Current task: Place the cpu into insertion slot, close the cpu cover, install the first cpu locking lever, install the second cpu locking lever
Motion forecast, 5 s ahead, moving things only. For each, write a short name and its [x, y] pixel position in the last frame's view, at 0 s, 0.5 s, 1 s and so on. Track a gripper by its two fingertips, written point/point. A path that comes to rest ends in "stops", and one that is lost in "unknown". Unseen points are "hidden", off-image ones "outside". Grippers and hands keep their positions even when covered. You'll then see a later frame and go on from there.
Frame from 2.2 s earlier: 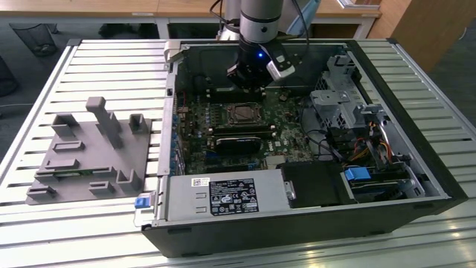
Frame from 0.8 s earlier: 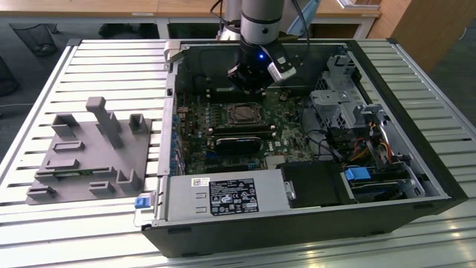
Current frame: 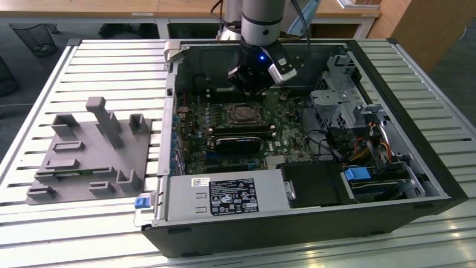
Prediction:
gripper: [252, 105]/[251, 105] [252, 106]/[252, 106] [252, 103]/[252, 103] [253, 104]/[253, 104] [254, 108]/[253, 108] [254, 111]/[254, 111] [255, 115]/[255, 115] [256, 118]/[255, 118] stops

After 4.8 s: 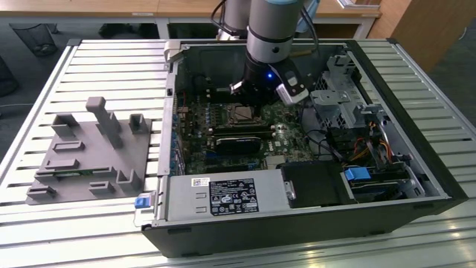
metal cpu locking lever: [243, 117] [243, 117] [241, 116] [239, 116] [237, 116] [236, 117] [235, 117] [234, 117] [232, 118] hidden hidden
gripper: [256, 120]/[256, 120] [256, 122]/[255, 122] [253, 122]/[253, 122] [249, 123]/[248, 123] [245, 124]/[244, 124] [242, 125]/[241, 125] [238, 126]/[238, 126] [238, 127]/[238, 127] [237, 129]/[237, 129] [235, 129]/[235, 129] [233, 129]/[233, 129]

